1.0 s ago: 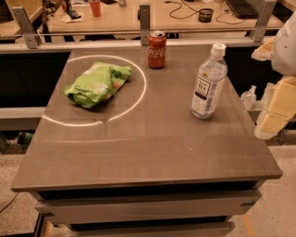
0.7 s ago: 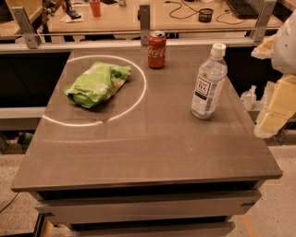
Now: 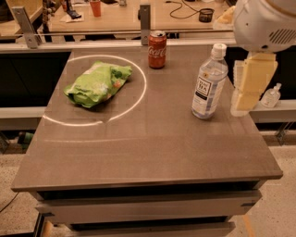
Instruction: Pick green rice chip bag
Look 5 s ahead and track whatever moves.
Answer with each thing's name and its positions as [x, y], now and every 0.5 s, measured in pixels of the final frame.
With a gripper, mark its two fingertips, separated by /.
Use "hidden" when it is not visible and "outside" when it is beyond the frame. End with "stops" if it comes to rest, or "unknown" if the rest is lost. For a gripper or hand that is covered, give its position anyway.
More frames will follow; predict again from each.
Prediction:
robot gripper with yellow fingers: [237, 113]/[214, 26] [211, 101]/[175, 11] [182, 90]/[142, 3] [163, 83]/[121, 2] [156, 82]/[109, 7] [148, 94]/[108, 22] [141, 105]/[108, 37] [136, 111]/[108, 46] [136, 112]/[113, 50] [129, 109]/[107, 49] [124, 106]/[101, 50]

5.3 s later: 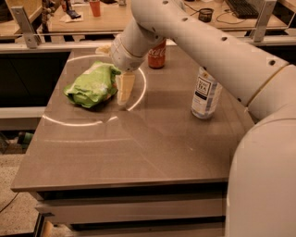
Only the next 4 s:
robot gripper with yellow fingers: [121, 105]/[96, 51] [116, 99]/[93, 54] [105, 92]/[92, 66] [105, 86]/[96, 69] [106, 83]/[99, 72] [108, 83]/[102, 73] [109, 75]/[105, 69] [109, 65]/[105, 61] [108, 62]/[105, 58]

